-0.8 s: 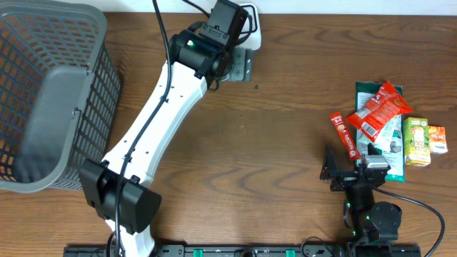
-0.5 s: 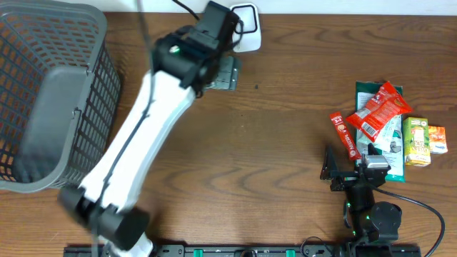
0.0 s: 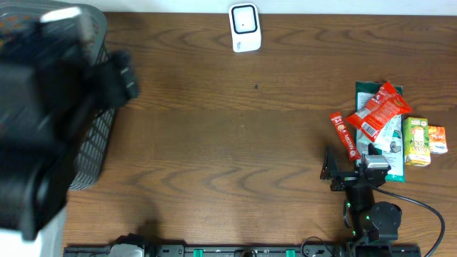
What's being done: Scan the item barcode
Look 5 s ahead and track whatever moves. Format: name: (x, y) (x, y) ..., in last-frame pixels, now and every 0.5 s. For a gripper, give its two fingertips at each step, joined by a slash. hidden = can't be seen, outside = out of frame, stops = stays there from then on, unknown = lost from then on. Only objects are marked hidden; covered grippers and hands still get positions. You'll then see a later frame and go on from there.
robot's left gripper: (78, 63)/(125, 54) (64, 140)/(108, 128) (57, 143)/(96, 134) (73, 141)/(106, 138) (93, 136)/(121, 132) (110, 142)/(135, 135) (122, 143)/(153, 142) (124, 145)/(155, 145) stops

